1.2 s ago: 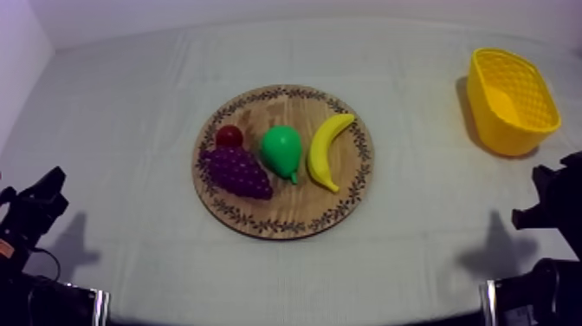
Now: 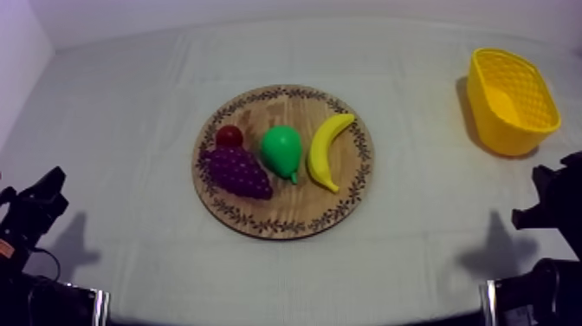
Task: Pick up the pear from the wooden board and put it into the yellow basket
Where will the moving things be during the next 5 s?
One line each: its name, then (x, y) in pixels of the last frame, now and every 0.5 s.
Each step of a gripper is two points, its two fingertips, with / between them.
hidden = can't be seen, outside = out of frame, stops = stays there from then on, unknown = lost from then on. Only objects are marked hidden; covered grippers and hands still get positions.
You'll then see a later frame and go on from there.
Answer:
robot's right gripper: (537, 169)/(538, 169) (540, 169)/(540, 169) (543, 133)/(544, 133) (489, 57)/(493, 55) (353, 119)/(388, 98) (303, 140)/(352, 112) (273, 147)/(320, 119) (265, 156)/(306, 130) (265, 163)/(304, 138) (263, 165)/(300, 142) (257, 162)/(289, 142)

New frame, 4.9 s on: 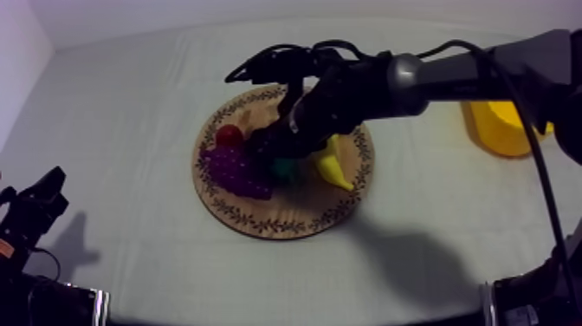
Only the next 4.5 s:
green toy pear: (282, 156) (299, 119) (384, 40) (487, 23) (510, 78) (496, 104) (494, 93) (503, 96) stops
robot's right gripper: (257, 162)/(290, 142) (268, 142)/(298, 126) (354, 10)/(390, 10) (493, 15)/(525, 26) (491, 80)/(521, 87) (487, 83)/(528, 90) (506, 72)/(511, 72) (516, 113)/(517, 113) (532, 153)/(533, 153) (538, 159)/(540, 159)

